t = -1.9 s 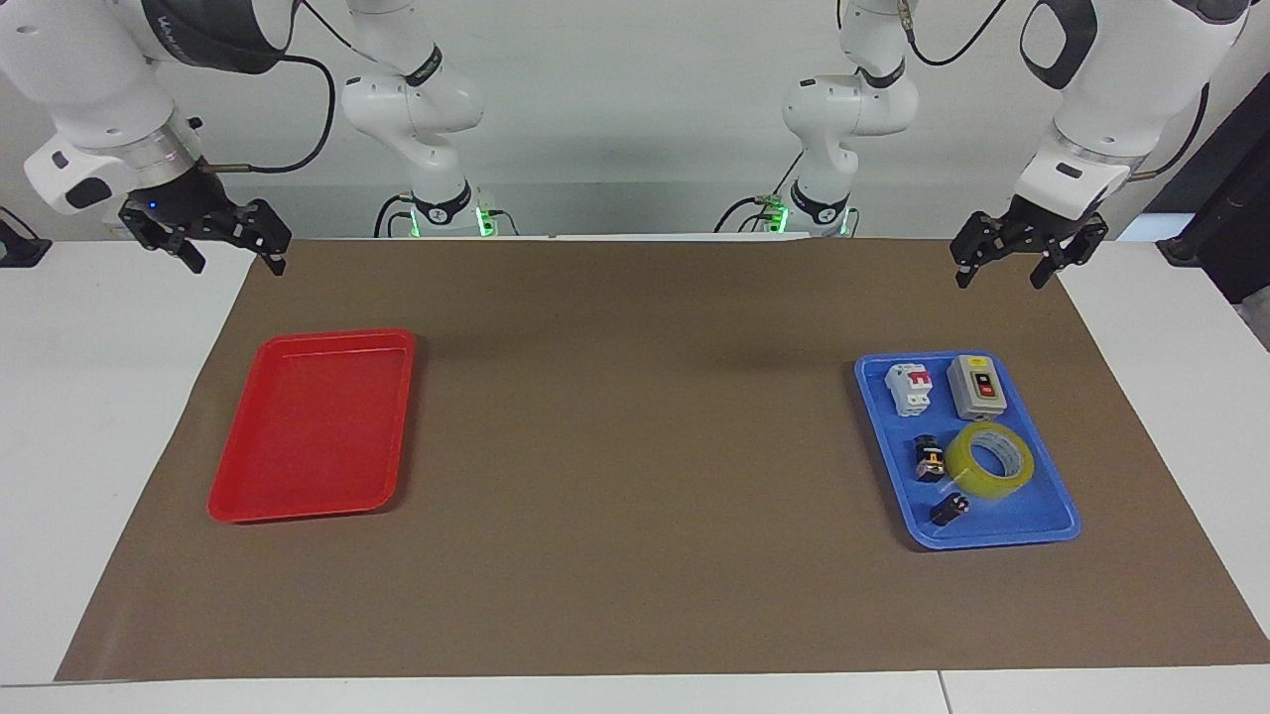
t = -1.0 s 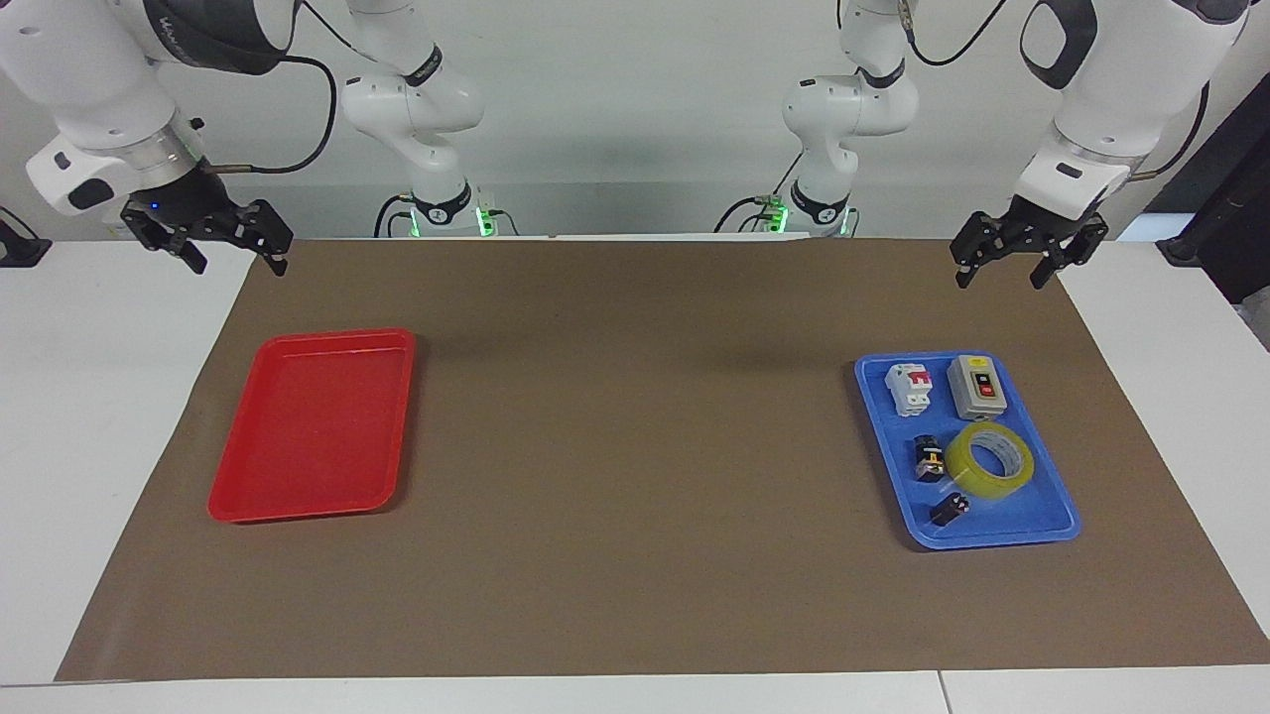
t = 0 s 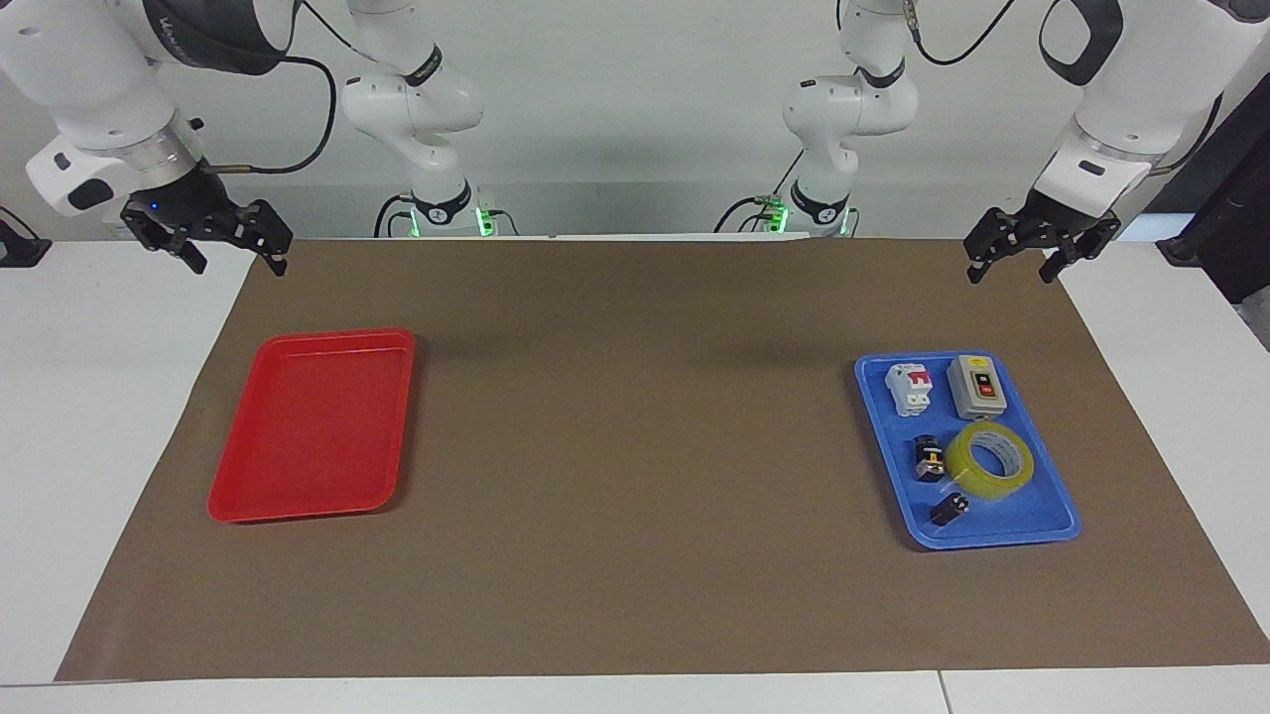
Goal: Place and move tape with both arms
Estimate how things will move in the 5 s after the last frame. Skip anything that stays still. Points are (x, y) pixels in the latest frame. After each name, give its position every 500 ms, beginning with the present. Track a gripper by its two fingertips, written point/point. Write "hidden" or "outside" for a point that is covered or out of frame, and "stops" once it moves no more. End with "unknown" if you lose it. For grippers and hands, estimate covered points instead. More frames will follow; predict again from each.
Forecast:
yellow tape roll: (990, 460) (990, 460) (990, 460) (990, 460) (990, 460) (990, 460) (990, 460) (990, 460) (997, 438) (934, 407) (768, 401)
robot's left gripper: (977, 278)/(1045, 276) (985, 265)/(1052, 263) (983, 264)/(1050, 262) (985, 271)/(1053, 269) (1016, 352)/(1080, 348) (1014, 433)/(1072, 427) (997, 454)/(1049, 447) (996, 451)/(1026, 447) (1015, 442)/(1027, 441) (987, 392)/(1000, 390) (774, 407)/(787, 405)

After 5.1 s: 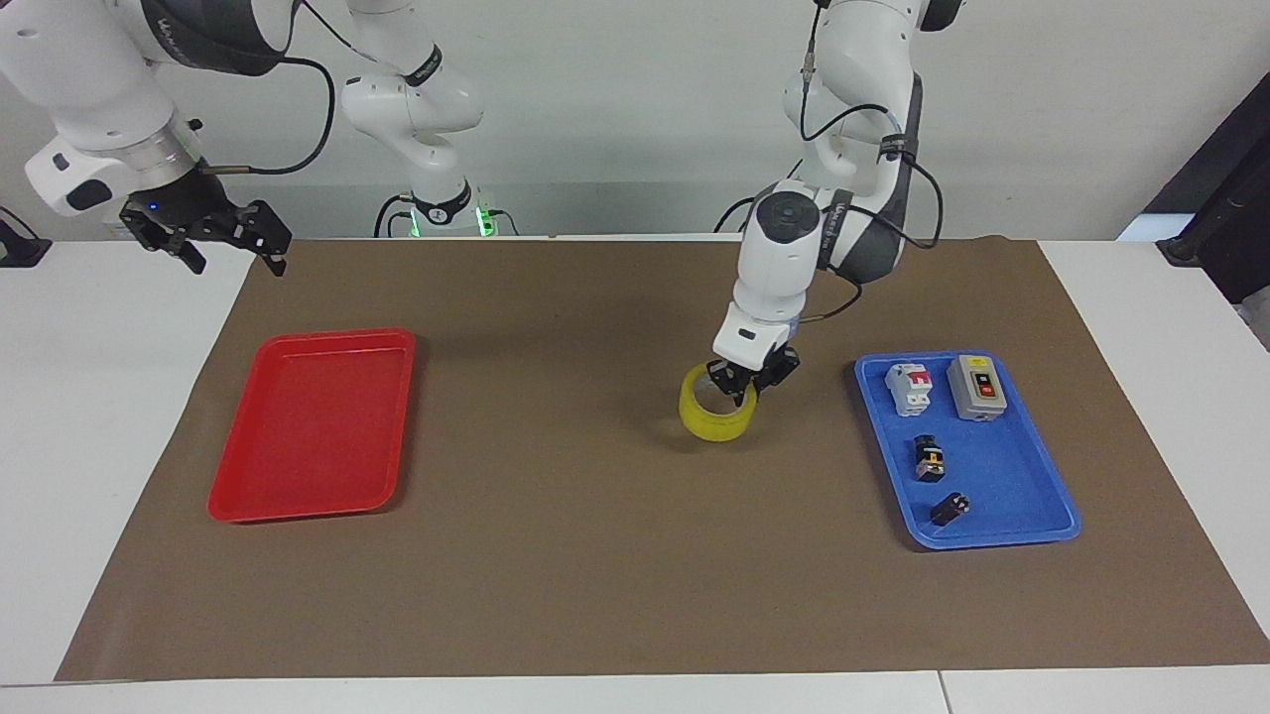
yellow tape roll: (716, 403) (648, 409) (630, 411) (633, 413) (633, 413) (633, 413) (633, 413) (633, 413) (599, 415) (471, 408) (329, 400)
robot's left gripper: (742, 405)/(754, 402) (662, 411)/(673, 409) (644, 416)/(676, 410) (748, 384)/(806, 374) (890, 336)/(951, 326) (979, 276)/(1043, 271) stops
robot's right gripper: (203, 268)/(277, 270) (203, 268)/(277, 270) (209, 265)/(284, 267) (303, 291)/(377, 288) (497, 401)/(559, 393) (559, 424)/(614, 418) (571, 415)/(624, 410) (586, 418)/(617, 415) (597, 415)/(609, 413) (413, 409)/(427, 409) (281, 403)/(294, 402)

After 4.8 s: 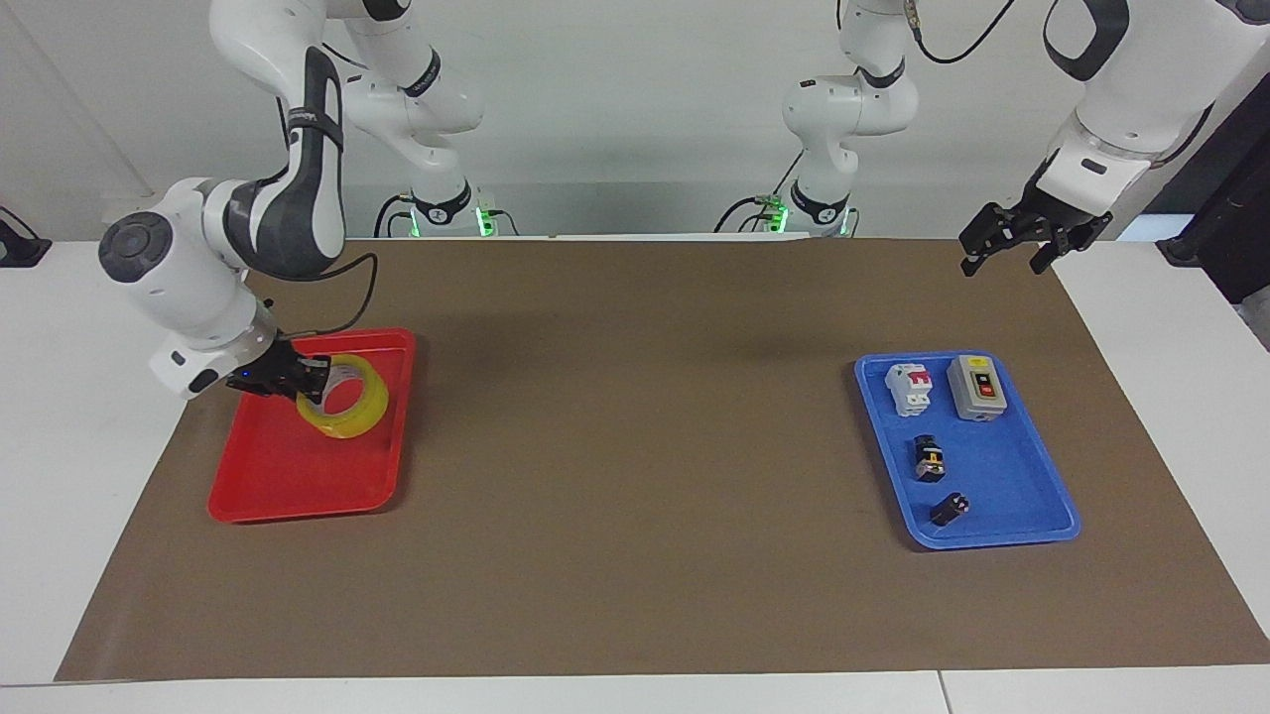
yellow tape roll: (341, 397) (311, 404) (331, 399) stops
robot's right gripper: (307, 400)/(321, 399) (274, 409)/(287, 408) (295, 406)/(307, 404) (297, 407)/(310, 405) (286, 402)/(313, 398) (211, 339)/(280, 330) (212, 259)/(287, 253) (201, 251)/(277, 248) stops

